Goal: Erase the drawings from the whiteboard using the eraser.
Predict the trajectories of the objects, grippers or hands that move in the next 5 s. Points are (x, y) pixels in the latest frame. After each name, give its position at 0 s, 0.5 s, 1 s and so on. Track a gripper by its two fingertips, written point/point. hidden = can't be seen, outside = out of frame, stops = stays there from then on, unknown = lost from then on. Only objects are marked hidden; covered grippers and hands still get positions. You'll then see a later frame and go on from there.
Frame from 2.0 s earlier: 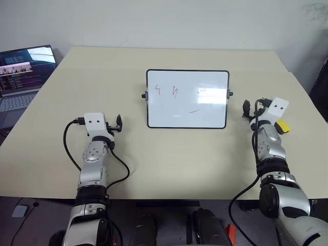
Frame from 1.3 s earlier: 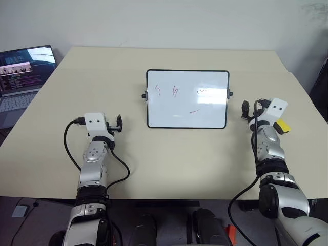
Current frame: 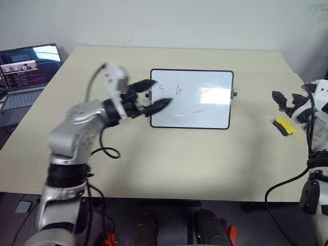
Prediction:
yellow and black eraser: (281, 125) (281, 125) (281, 125) (281, 125) (280, 124) (277, 123) (276, 122) (257, 65) (210, 67) (180, 76) (155, 86)
left gripper: (172, 99)/(156, 81) (203, 117)/(191, 99) (223, 120)/(211, 101) (223, 124)/(211, 105) (221, 128)/(209, 109) (219, 131)/(208, 112) (218, 132)/(207, 112) (155, 120)/(141, 104) (147, 124)/(132, 109) (150, 125)/(135, 110) (153, 126)/(137, 111)
right gripper: (273, 91)/(292, 94) (283, 89)/(304, 91) (275, 96)/(294, 95) (274, 107)/(289, 105) (272, 115)/(284, 113) (273, 122)/(278, 119) (272, 121)/(277, 119) (253, 68)/(260, 61) (206, 69)/(213, 64) (177, 79)/(183, 73) (152, 88)/(157, 83)

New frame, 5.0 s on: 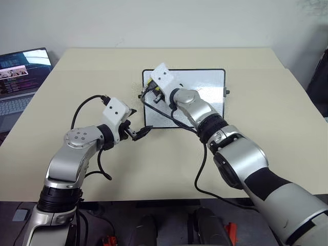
yellow and black eraser: (155, 86) (154, 95) (157, 89) (156, 94) (160, 89) hidden hidden hidden (163, 111) (203, 108) (217, 108)
left gripper: (153, 126)/(137, 111) (153, 125)/(137, 110) (154, 124)/(138, 108) (155, 124)/(139, 108) (155, 123)/(139, 108) (155, 123)/(139, 107) (155, 123)/(139, 107) (156, 122)/(141, 106) (160, 131)/(145, 114) (166, 137)/(155, 117) (169, 139)/(159, 119)
right gripper: (152, 88)/(157, 83) (151, 97)/(156, 91) (154, 91)/(160, 86) (154, 96)/(159, 91) (158, 91)/(163, 86) (160, 91)/(164, 85) (161, 90)/(165, 84) (158, 104)/(162, 98) (162, 113)/(164, 106) (202, 111)/(206, 104) (216, 111)/(219, 105)

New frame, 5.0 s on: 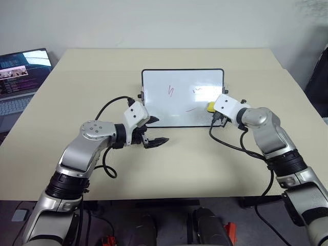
yellow and black eraser: (217, 108) (205, 105) (181, 114) (180, 103) (177, 90) (176, 81) (215, 103) (232, 94) (235, 86) (237, 81) (232, 79)
left gripper: (169, 139)/(159, 119) (166, 139)/(155, 120) (164, 135)/(153, 117) (161, 129)/(148, 112) (157, 122)/(142, 105) (153, 114)/(138, 99) (141, 117)/(125, 101) (145, 113)/(131, 95) (144, 110)/(129, 91) (145, 103)/(130, 83) (147, 102)/(131, 82)
right gripper: (216, 111)/(219, 105) (204, 108)/(207, 101) (180, 117)/(182, 110) (179, 106)/(182, 99) (176, 93)/(180, 86) (175, 85)/(179, 78) (214, 107)/(218, 99) (231, 97)/(235, 90) (234, 90)/(238, 81) (236, 85)/(240, 77) (231, 83)/(235, 75)

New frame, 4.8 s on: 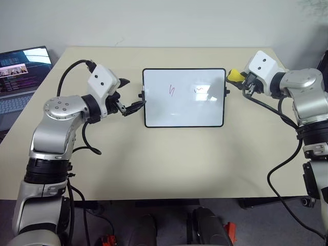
yellow and black eraser: (237, 79) (224, 78) (193, 82) (175, 81) (175, 78) hidden hidden hidden hidden hidden (203, 90)
left gripper: (146, 101)/(130, 81) (148, 103)/(132, 83) (148, 109)/(134, 89) (149, 114)/(135, 94) (149, 115)/(135, 96) (149, 115)/(134, 97) (149, 115)/(134, 96) (149, 114)/(134, 96) (148, 115)/(133, 96) (148, 113)/(132, 94) (144, 113)/(130, 93)
right gripper: (236, 83)/(240, 75) (223, 83)/(228, 74) (192, 86)/(196, 78) (174, 85)/(178, 78) (172, 85)/(175, 78) (169, 97)/(171, 91) (171, 96)/(172, 89) (169, 87)/(171, 80) (164, 97)/(164, 90) (166, 97)/(166, 90) (203, 93)/(203, 86)

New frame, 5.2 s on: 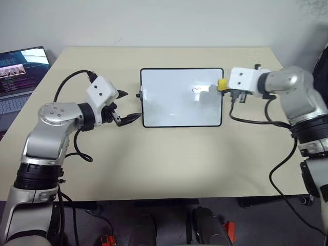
yellow and black eraser: (228, 86) (241, 85) (234, 84) (226, 83) (213, 79) (201, 79) (200, 77) (191, 101) (195, 85) (194, 85) (260, 65)
left gripper: (141, 114)/(128, 93) (138, 112)/(124, 90) (141, 108)/(127, 87) (143, 105)/(129, 83) (146, 103)/(131, 80) (147, 106)/(133, 84) (148, 107)/(133, 85) (148, 107)/(133, 85) (148, 108)/(133, 85) (148, 112)/(134, 89) (172, 124)/(163, 100)
right gripper: (228, 89)/(229, 81) (240, 88)/(242, 80) (233, 87)/(235, 79) (225, 87)/(229, 79) (212, 83)/(216, 75) (200, 82)/(203, 75) (199, 80)/(201, 73) (191, 104)/(190, 97) (195, 88)/(196, 82) (193, 88)/(195, 81) (257, 70)/(265, 62)

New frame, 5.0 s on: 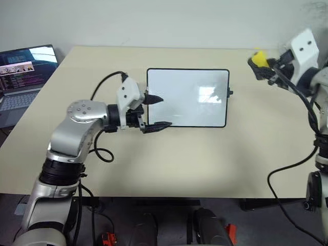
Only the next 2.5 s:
yellow and black eraser: (260, 65) (275, 108) (280, 122) (282, 134) (282, 136) hidden
left gripper: (172, 124)/(163, 100) (203, 136)/(197, 112) (213, 136)/(206, 113) (221, 137)/(215, 114) (207, 119)/(196, 99) (156, 96)/(134, 89)
right gripper: (257, 70)/(265, 62) (274, 111)/(281, 105) (278, 124)/(285, 119) (279, 135)/(285, 131) (271, 118)/(289, 113) (255, 108)/(278, 106)

